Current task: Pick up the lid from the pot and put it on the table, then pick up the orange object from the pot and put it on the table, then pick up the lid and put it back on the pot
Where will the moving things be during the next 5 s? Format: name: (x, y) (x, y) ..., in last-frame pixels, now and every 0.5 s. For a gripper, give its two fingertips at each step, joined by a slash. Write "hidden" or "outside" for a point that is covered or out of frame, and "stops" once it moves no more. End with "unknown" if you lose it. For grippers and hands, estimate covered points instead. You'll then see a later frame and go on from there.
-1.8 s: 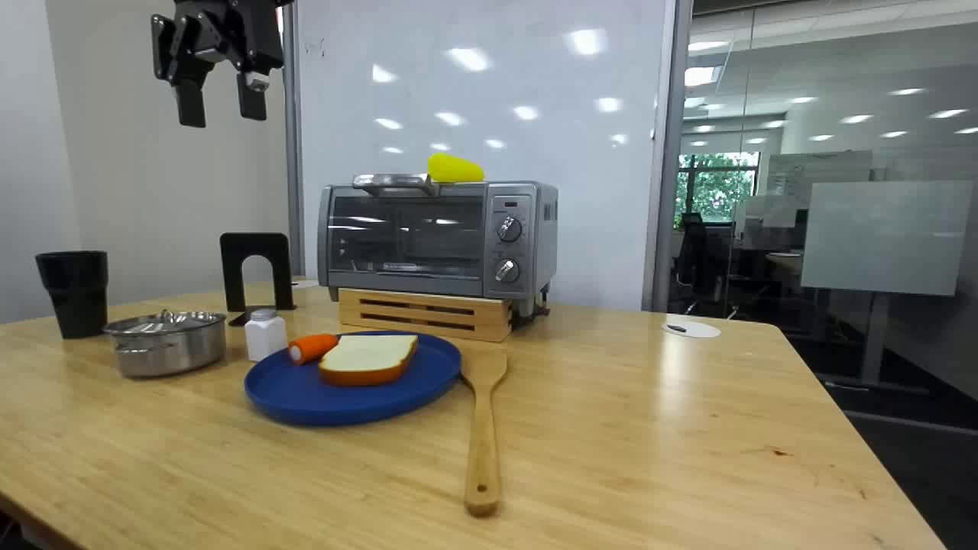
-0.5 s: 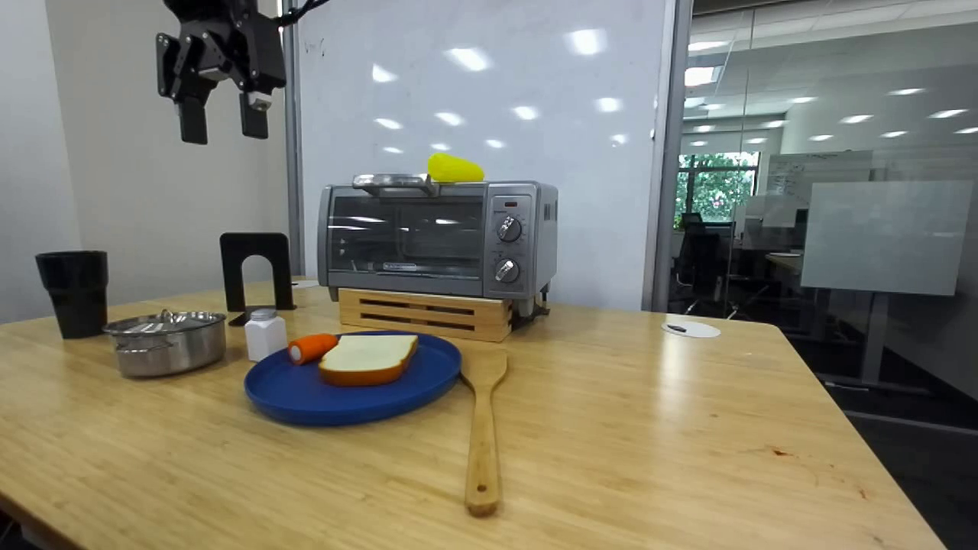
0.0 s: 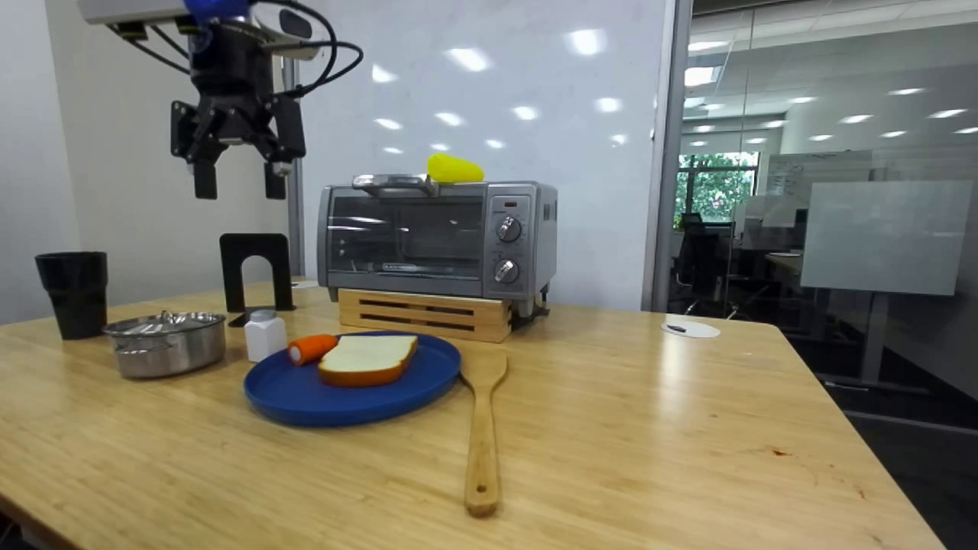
steel pot lid: (165, 322) (165, 322) (165, 322) (165, 322) (165, 322) (165, 322) (165, 322) (166, 322) (168, 321) (168, 321) (177, 291)
gripper: (276, 198)/(211, 198) (246, 241)/(167, 238) (226, 278)/(137, 276) (212, 295)/(125, 298) (219, 285)/(151, 293) (220, 282)/(155, 296) (213, 290)/(139, 304) (204, 302)/(126, 314) (191, 314)/(144, 323) (171, 320)/(167, 321) (178, 300)/(175, 301)

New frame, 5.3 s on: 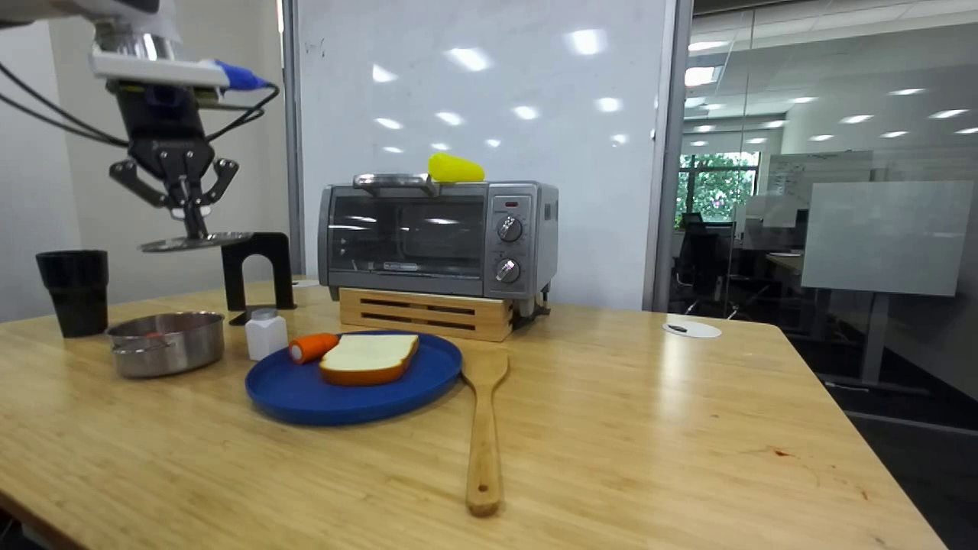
steel pot lid: (196, 241) (313, 241) (431, 240) (532, 253) (555, 316) (557, 366) (558, 405) (558, 411) stops
gripper: (201, 239)/(198, 239) (329, 195)/(326, 195) (468, 203)/(465, 203) (539, 249)/(536, 249) (561, 321)/(559, 320) (562, 379)/(559, 379) (562, 404)/(559, 403) (565, 402)/(551, 397) (539, 305)/(488, 300) (410, 210)/(347, 216) (257, 221)/(186, 225)

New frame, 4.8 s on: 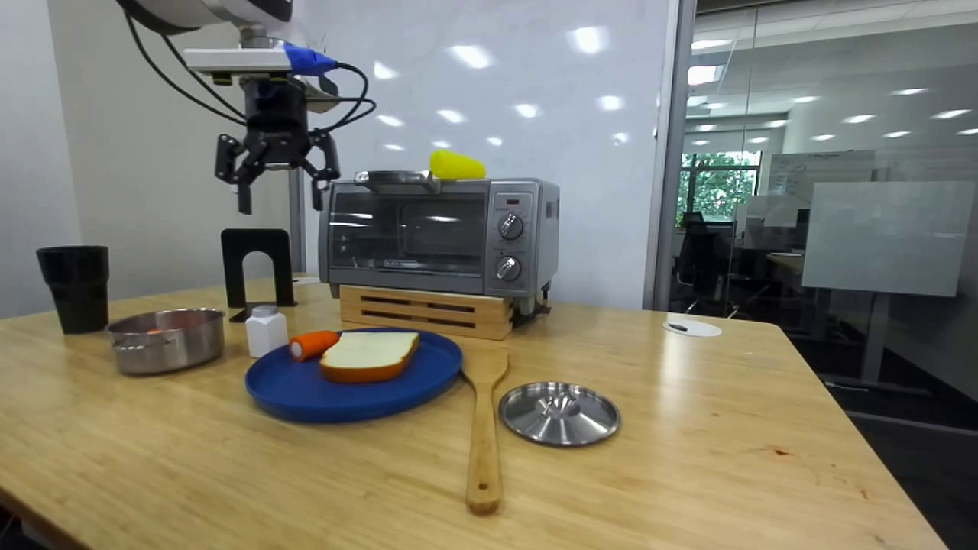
gripper: (315, 214)/(249, 218) (209, 230)/(129, 232) (175, 245)/(85, 241) (174, 260)/(81, 257) (174, 260)/(81, 257) (174, 260)/(81, 257) (185, 262)/(98, 263) (192, 285)/(108, 289) (184, 304)/(122, 308) (190, 314)/(127, 319) (195, 331)/(133, 337)

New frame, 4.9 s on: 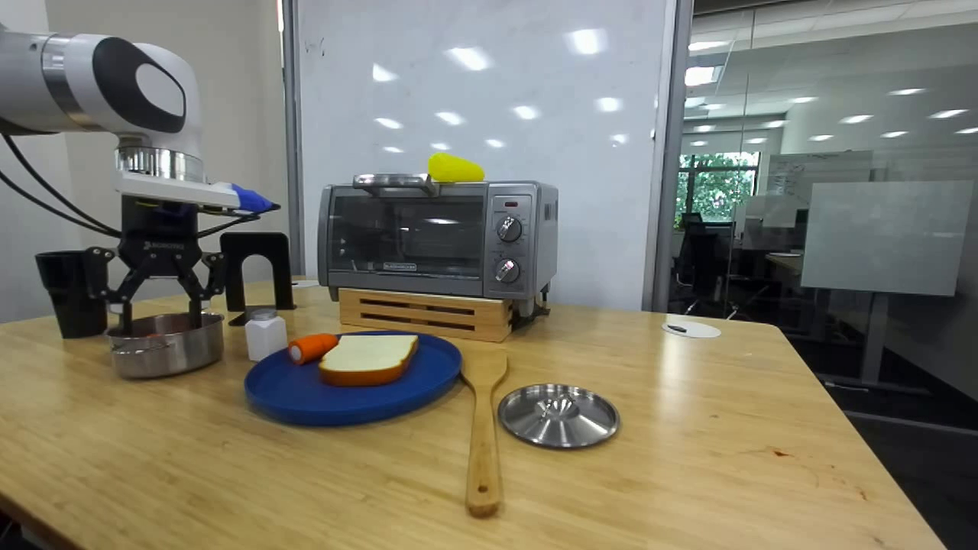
orange toy carrot piece: (162, 344) (162, 344) hidden hidden (160, 335) (186, 290) (211, 246) (245, 210) (318, 219) (358, 264) (381, 305)
gripper: (194, 327)/(132, 333) (193, 340)/(137, 346) (193, 347)/(135, 354) (176, 358)/(144, 363) (180, 342)/(149, 348) (185, 292)/(156, 298) (195, 250)/(165, 255) (268, 217)/(235, 221) (340, 226)/(305, 228) (395, 273)/(365, 273) (381, 328)/(358, 322)

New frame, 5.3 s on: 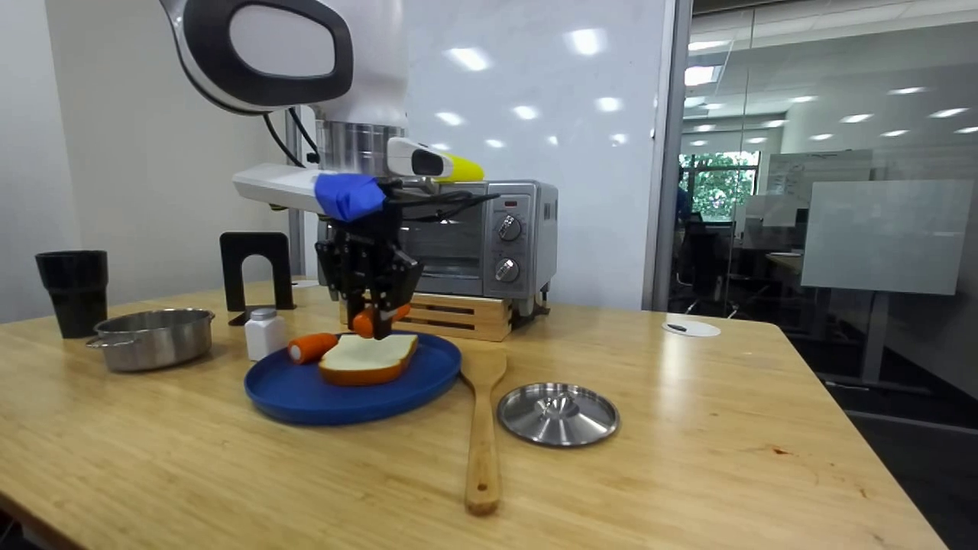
orange toy carrot piece: (381, 318) (373, 335) (381, 352) (385, 347) (385, 351) (387, 384) stops
gripper: (382, 337)/(359, 330) (373, 356)/(350, 345) (377, 376)/(356, 366) (381, 364)/(360, 356) (379, 371)/(359, 362) (384, 378)/(355, 367) (402, 349)/(345, 335) (441, 334)/(368, 321) (484, 346)/(400, 330) (502, 342)/(418, 322) (503, 342)/(418, 321)

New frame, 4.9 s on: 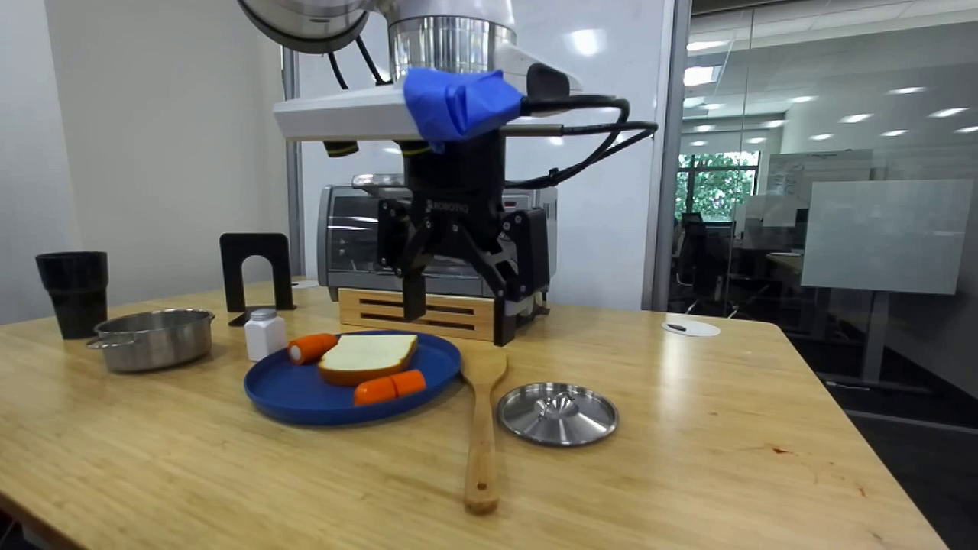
steel pot lid: (558, 414) (558, 414) (558, 414) (558, 414) (558, 414) (558, 414) (558, 414) (558, 414) (559, 415) (563, 414) (559, 369)
gripper: (503, 342)/(418, 321) (503, 342)/(418, 321) (504, 349)/(419, 326) (549, 363)/(461, 338) (587, 364)/(501, 344) (600, 385)/(518, 364) (597, 396)/(518, 375) (588, 406)/(523, 388) (569, 409)/(545, 401) (560, 406)/(558, 405) (564, 367)/(561, 367)

